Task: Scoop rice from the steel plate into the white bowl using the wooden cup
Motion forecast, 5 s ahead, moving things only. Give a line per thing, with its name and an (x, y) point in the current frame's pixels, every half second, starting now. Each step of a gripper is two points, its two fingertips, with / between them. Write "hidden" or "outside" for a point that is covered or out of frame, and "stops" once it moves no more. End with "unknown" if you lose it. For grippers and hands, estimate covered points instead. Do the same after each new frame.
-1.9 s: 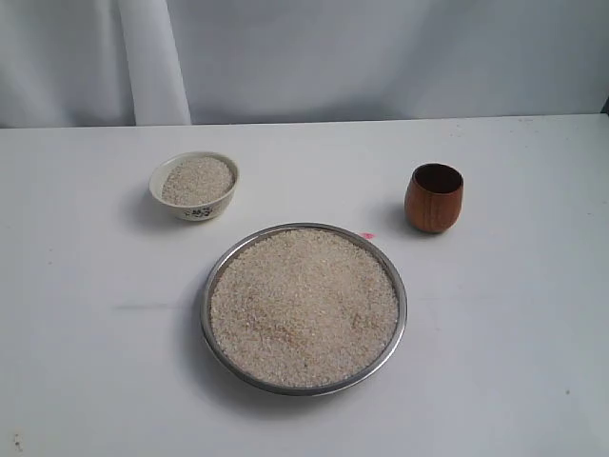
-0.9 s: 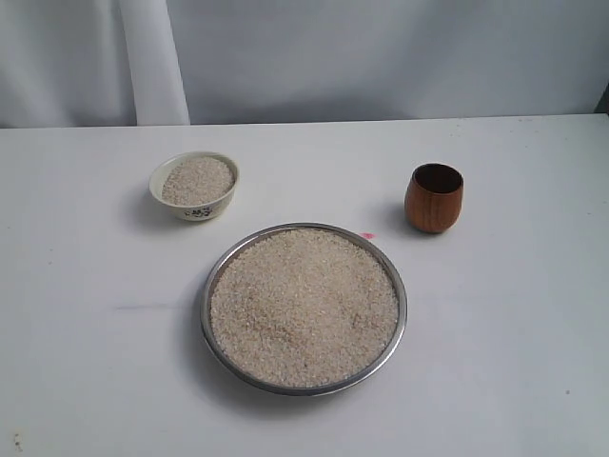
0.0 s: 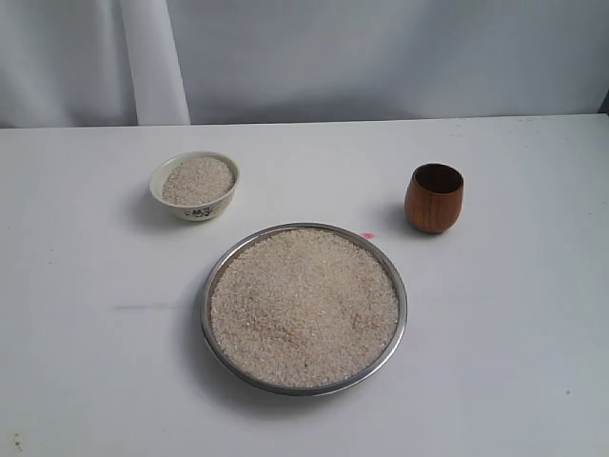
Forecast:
wooden cup: (434, 198) (434, 198) (434, 198) (434, 198) (434, 198) (434, 198) (434, 198) (434, 198) (435, 196) (437, 191) (440, 186)
robot's right gripper: outside outside outside outside (576, 25)/(576, 25) (468, 154)/(468, 154) (419, 187)/(478, 156) (422, 202)/(481, 170) (421, 214)/(481, 187) (413, 205)/(470, 180) (412, 196)/(453, 179)

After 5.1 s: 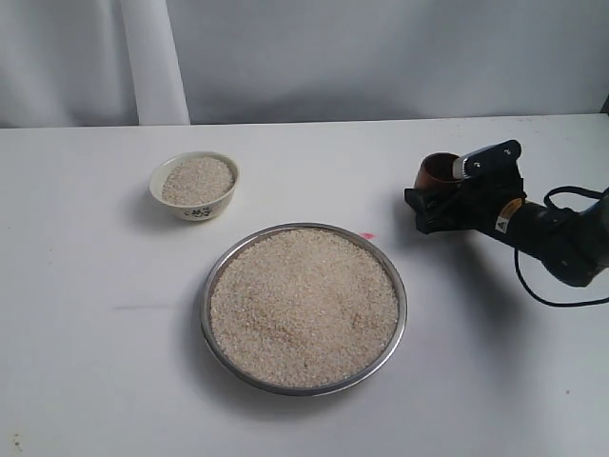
wooden cup: (441, 186) (435, 191) hidden hidden hidden hidden (369, 230) (358, 242) (327, 256) (307, 265) hidden
steel plate of rice: (304, 308) (304, 308) (304, 308) (304, 308) (304, 308) (304, 308) (304, 308) (304, 308) (283, 310) (270, 311) (269, 314)
robot's right gripper: (407, 197)/(448, 179) (399, 205)/(437, 183) (422, 149)/(467, 118) (383, 173)/(406, 110) (408, 205)/(402, 138) (387, 244)/(366, 185) (378, 255)/(347, 204) (369, 267)/(338, 217) (323, 286)/(303, 231) (305, 300)/(289, 242) (300, 310)/(291, 249)

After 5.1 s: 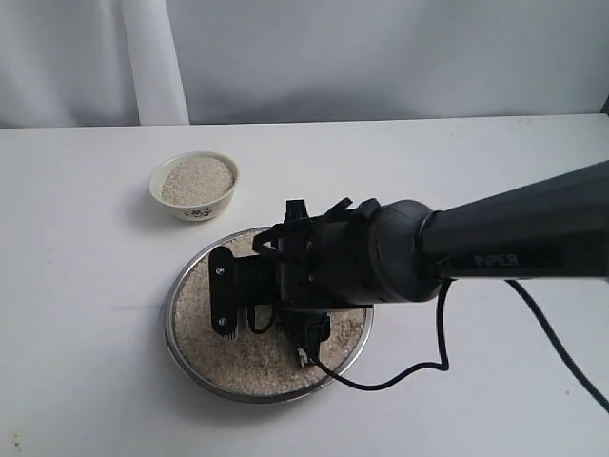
wooden cup: hidden hidden (265, 231) (248, 194) (219, 131) hidden (211, 138) (207, 130) (204, 123) (204, 117) (203, 111)
robot's right gripper: (297, 318)/(291, 255) (291, 321)/(295, 258) (272, 287)/(292, 229) (217, 211)/(253, 158) (191, 140)/(222, 88) (225, 159)/(240, 107) (211, 156)/(210, 101) (209, 147)/(195, 95) (208, 139)/(183, 91) (216, 124)/(180, 82) (216, 120)/(172, 85)

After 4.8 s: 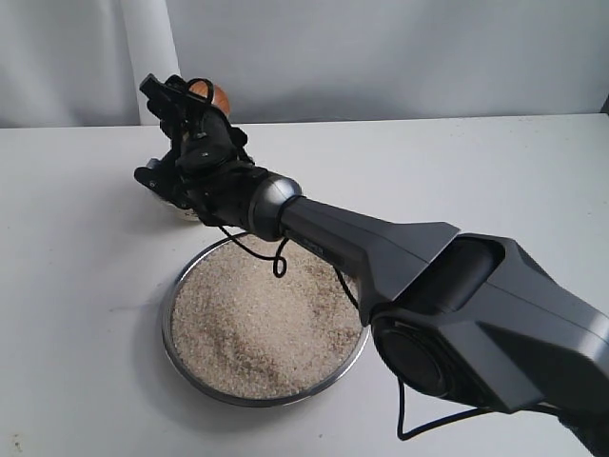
wooden cup: (204, 112) (202, 110) (201, 107) (194, 93) (195, 96) hidden hidden hidden (317, 222) (305, 236) (293, 250)
robot's right gripper: (216, 119)/(173, 84) (213, 118)/(172, 80) (215, 116)/(171, 81) (209, 109)/(165, 73) (202, 106)/(171, 55) (202, 149)/(201, 87) (234, 166)/(243, 105) (293, 222)/(301, 162) (325, 270)/(332, 211) (311, 275)/(314, 212) (300, 286)/(306, 223)

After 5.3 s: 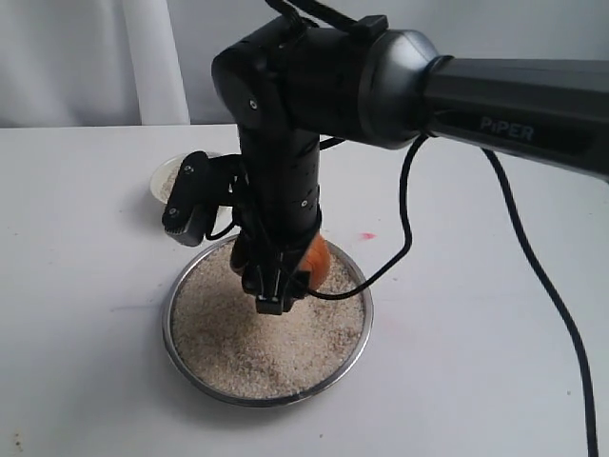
wooden cup: (285, 259) (317, 254) (323, 257) (317, 261) (322, 264) (345, 273) (347, 266) (350, 258) (369, 263) (326, 254) (292, 241)
robot's right gripper: (282, 304)/(291, 241) (331, 301)/(339, 236) (315, 304)/(325, 238) (308, 308)/(320, 242) (313, 309)/(323, 242) (350, 314)/(355, 250) (343, 297)/(349, 232) (341, 284)/(352, 216) (353, 288)/(366, 219) (320, 262)/(320, 197) (318, 246)/(295, 189)

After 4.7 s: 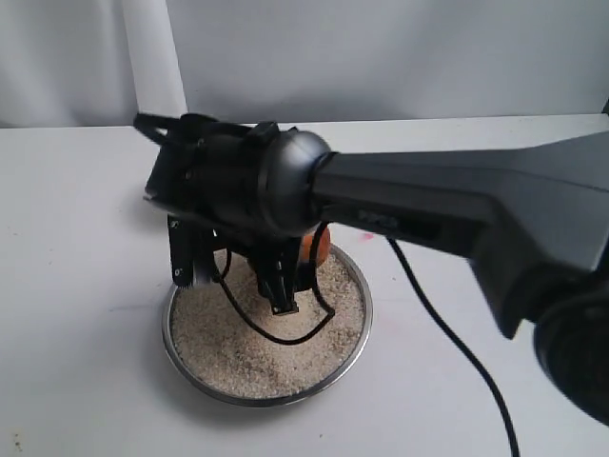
wooden cup: (292, 246) (294, 239) (300, 232) (305, 254) (305, 279) (300, 287) (286, 296) (257, 305) (227, 261) (189, 205) (160, 135)
steel plate of rice: (267, 317) (267, 317) (267, 317) (267, 317) (267, 317) (266, 320) (258, 324) (238, 332) (233, 333) stops
robot's right gripper: (305, 278)/(293, 216) (331, 230)/(300, 177) (329, 249)/(294, 202) (333, 281)/(301, 231) (322, 312)/(305, 253) (315, 323)/(299, 263) (300, 338)/(285, 277) (269, 351)/(261, 287) (225, 310)/(241, 249) (166, 241)/(195, 179) (136, 172)/(172, 110)

